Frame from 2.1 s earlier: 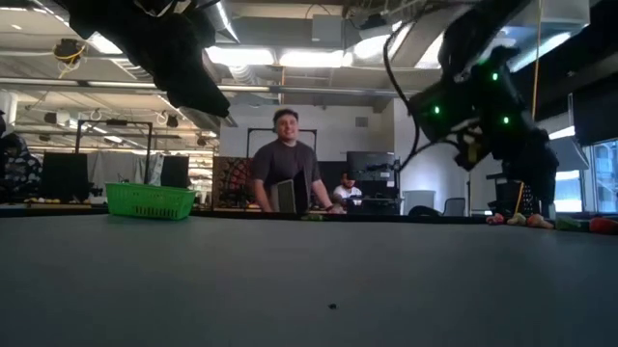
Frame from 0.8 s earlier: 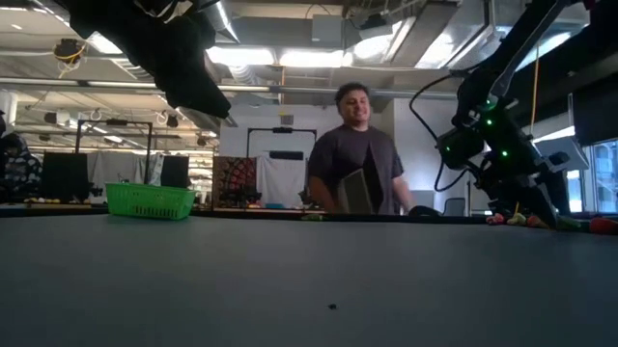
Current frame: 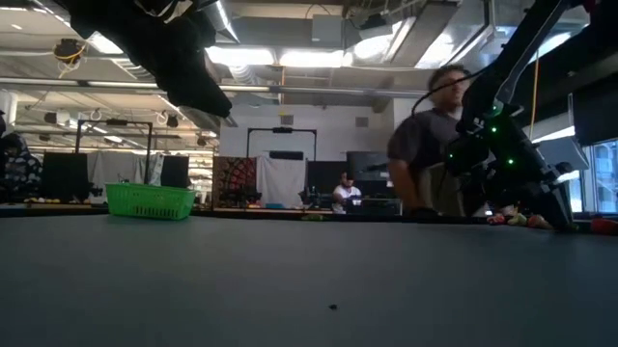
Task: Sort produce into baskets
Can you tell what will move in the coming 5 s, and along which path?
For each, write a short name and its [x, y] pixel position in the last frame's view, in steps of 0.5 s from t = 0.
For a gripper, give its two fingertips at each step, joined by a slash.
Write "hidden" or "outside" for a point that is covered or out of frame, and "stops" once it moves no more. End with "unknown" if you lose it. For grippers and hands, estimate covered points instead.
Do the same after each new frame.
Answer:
dark green toy vegetable: [569, 225] [533, 199] [529, 168] hidden hidden hidden hidden hidden hidden hidden hidden
robot's right gripper: [577, 242]/[580, 239] [531, 208]/[534, 207] [541, 168]/[544, 169] outside outside outside outside [572, 154]/[552, 154] [576, 199]/[560, 190] [598, 219]/[577, 208] outside/[605, 226]

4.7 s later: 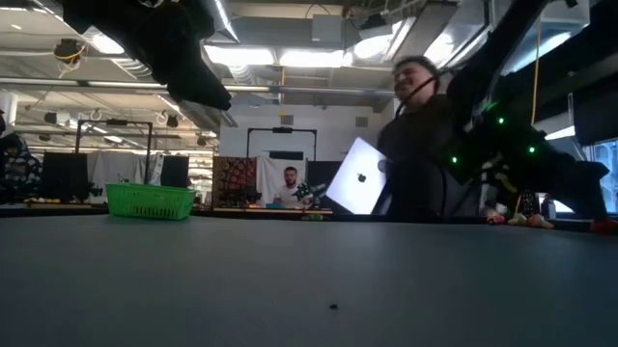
red toy produce: [604, 226] [601, 223] [575, 213] [448, 161] [348, 96] [313, 48] [302, 31] [292, 44] [282, 66] [272, 87] [199, 140]
robot's left gripper: [230, 107]/[229, 100] [230, 107]/[229, 100] [229, 108]/[229, 99] [229, 109]/[229, 99] [245, 93]/[244, 76] [284, 70]/[283, 59] [297, 42]/[293, 42] [296, 42]/[294, 44] [295, 39]/[295, 39] [278, 91]/[278, 91] [199, 148]/[200, 148]
robot's right gripper: [608, 226]/[589, 217] outside/[612, 231] [584, 212]/[583, 212] [452, 171]/[452, 171] [345, 82]/[345, 83] [317, 27]/[317, 28] [310, 24]/[310, 25] [298, 28]/[298, 29] [296, 17]/[297, 29] [364, 62]/[371, 75] [405, 131]/[412, 133]

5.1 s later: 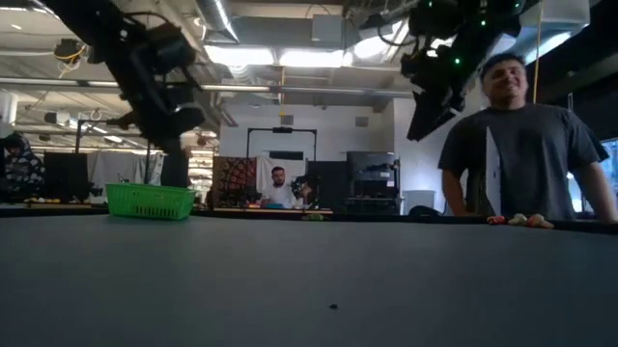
peach-colored toy produce: [539, 222] [539, 222] [539, 222] [539, 222] [539, 222] [539, 222] [509, 200] [432, 166] [359, 106] [316, 84] [306, 84]
robot's left gripper: [184, 158]/[184, 158] [161, 164]/[169, 165] [168, 166]/[179, 167] [171, 165]/[181, 167] [173, 164]/[183, 166] [173, 164]/[183, 166] [175, 160]/[184, 162] [196, 136]/[205, 132] [250, 122]/[257, 107] [296, 98]/[300, 77] [305, 89]/[305, 77]
robot's right gripper: [409, 136]/[416, 138] [446, 157]/[458, 156] [510, 198]/[521, 192] [530, 219]/[536, 208] [537, 228]/[538, 218] [537, 226]/[537, 225] [520, 201]/[520, 201] [441, 165]/[442, 165] [359, 105]/[359, 105] [323, 75]/[323, 75] [307, 71]/[307, 72]

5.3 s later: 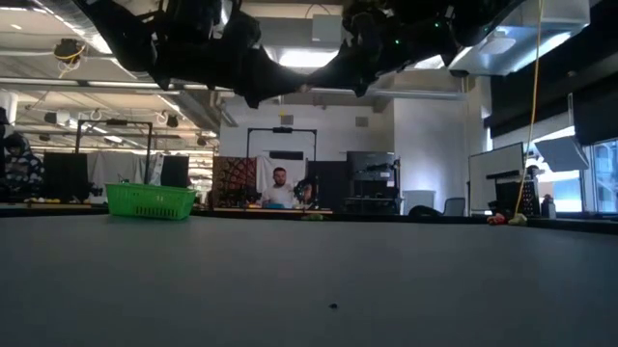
peach-colored toy produce: [304, 86] [282, 97] [198, 137] [162, 173] hidden hidden hidden hidden hidden hidden hidden
small dark toy vegetable: [492, 221] [492, 221] [492, 221] [492, 221] [492, 221] [492, 221] [492, 221] [492, 221] [492, 221] [487, 218] [453, 192]
robot's left gripper: [305, 85]/[305, 81] [293, 92]/[293, 91] [196, 135]/[197, 135] [163, 171]/[165, 172] [157, 168]/[169, 171] [171, 155]/[182, 157] [177, 153]/[187, 156] stops
robot's right gripper: [307, 74]/[307, 75] [319, 65]/[321, 74] [370, 106]/[378, 106] [389, 127]/[397, 126] [420, 147]/[430, 145] [454, 186]/[469, 186] [471, 202]/[488, 200] [478, 218]/[496, 215] [482, 227]/[495, 225] [487, 226]/[489, 226] [465, 197]/[468, 197]

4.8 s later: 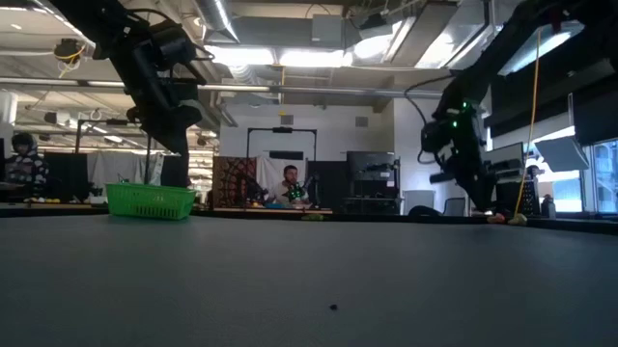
small dark toy vegetable: [484, 208] [407, 167] [326, 104] [286, 72] [275, 65] [263, 57] hidden hidden hidden hidden hidden
robot's left gripper: [179, 152]/[188, 155] [216, 140]/[223, 137] [251, 109]/[256, 100] [273, 64]/[275, 50] [279, 38]/[279, 31] [277, 37]/[277, 36] [215, 58]/[214, 56] outside outside outside outside
robot's right gripper: [484, 215]/[487, 215] [416, 168]/[418, 169] [324, 113]/[325, 115] [284, 61]/[285, 63] [280, 51]/[281, 53] [281, 43]/[283, 49] [342, 79]/[342, 91] [356, 112]/[355, 121] [357, 125]/[357, 134] [351, 120]/[351, 129] [349, 127]/[353, 134]

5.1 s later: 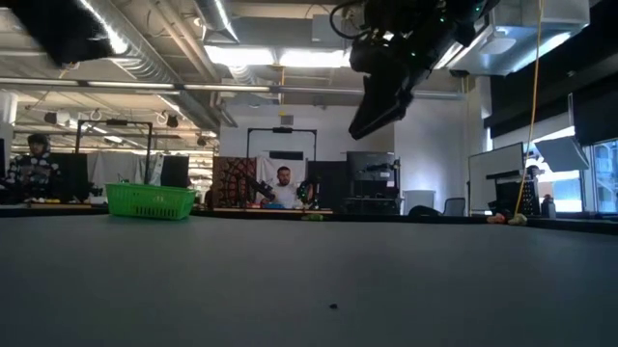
light green toy vegetable: [313, 218] [313, 218] [313, 218] [313, 218] [313, 218] [313, 218] [313, 218] [291, 166] [269, 115] [247, 64] hidden
robot's left gripper: [38, 66]/[0, 29] [215, 104]/[218, 101] [277, 135]/[284, 136] [293, 169]/[301, 171] [314, 199]/[321, 196] [311, 209]/[317, 207] [311, 212]/[315, 211] [311, 218]/[311, 219] [303, 164]/[303, 164] [252, 69]/[252, 68] outside
robot's right gripper: [349, 128]/[354, 134] [358, 134]/[363, 141] [356, 147]/[359, 150] [410, 177]/[412, 177] [426, 203]/[430, 202] [423, 202]/[427, 202] [422, 202]/[427, 202] [423, 202]/[427, 202] [422, 202]/[425, 201] [419, 201]/[421, 200] [420, 201]/[419, 200]

